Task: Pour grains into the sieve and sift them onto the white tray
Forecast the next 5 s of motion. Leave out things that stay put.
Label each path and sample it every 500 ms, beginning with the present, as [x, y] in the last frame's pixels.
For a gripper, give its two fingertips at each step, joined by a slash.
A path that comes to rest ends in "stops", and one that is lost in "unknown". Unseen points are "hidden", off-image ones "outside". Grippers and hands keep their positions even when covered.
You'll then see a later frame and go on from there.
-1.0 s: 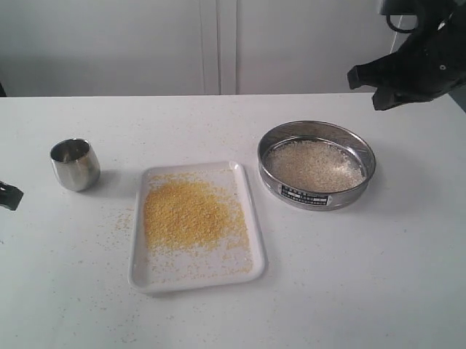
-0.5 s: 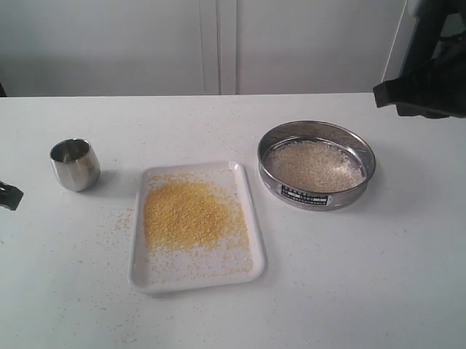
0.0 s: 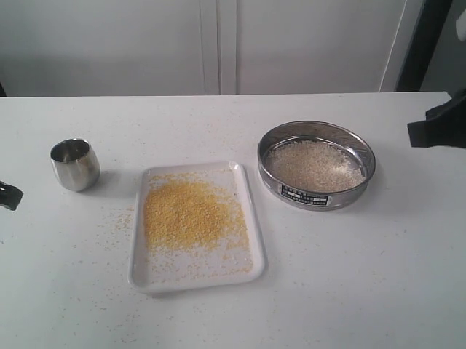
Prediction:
robot's right gripper: [434, 118]/[434, 118] [445, 119]/[445, 119] outside outside outside outside outside outside outside outside outside

